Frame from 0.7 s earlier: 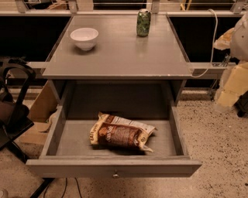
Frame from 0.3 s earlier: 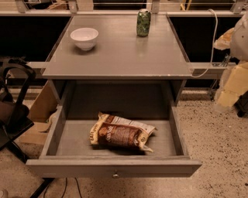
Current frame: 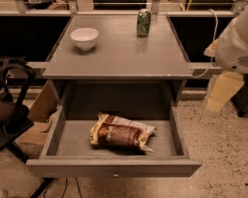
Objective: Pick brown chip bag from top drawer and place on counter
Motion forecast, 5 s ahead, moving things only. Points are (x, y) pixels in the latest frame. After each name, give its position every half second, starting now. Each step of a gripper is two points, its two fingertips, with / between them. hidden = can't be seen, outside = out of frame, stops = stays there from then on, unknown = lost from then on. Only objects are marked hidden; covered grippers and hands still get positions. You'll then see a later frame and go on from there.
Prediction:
brown chip bag: (121, 132) (121, 132) (121, 132) (121, 132) (121, 132) (121, 132) (121, 133) (123, 133) (132, 124) (139, 104) (139, 68)
robot gripper: (209, 114)/(205, 54) (180, 133)/(181, 78) (157, 144)/(160, 96) (138, 150)/(142, 108) (126, 150)/(131, 112) (120, 149)/(124, 120) (120, 145)/(123, 130) (123, 141)/(125, 134) (134, 130)/(135, 124) (144, 109)/(145, 103) (145, 73)/(146, 68)

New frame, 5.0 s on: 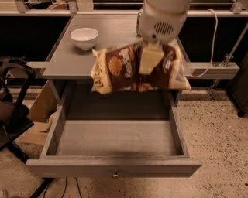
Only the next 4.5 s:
brown chip bag: (139, 68) (134, 35) (133, 24) (134, 25) (134, 30) (135, 33) (134, 33) (134, 39) (133, 55) (133, 55)
robot gripper: (145, 73)/(146, 68) (139, 42)/(140, 37) (137, 30)/(138, 26) (136, 30)/(137, 27) (135, 36)/(137, 32) (136, 41)/(137, 37) (135, 40)/(136, 36) (133, 44)/(136, 34) (128, 53)/(136, 28) (128, 53)/(139, 24)

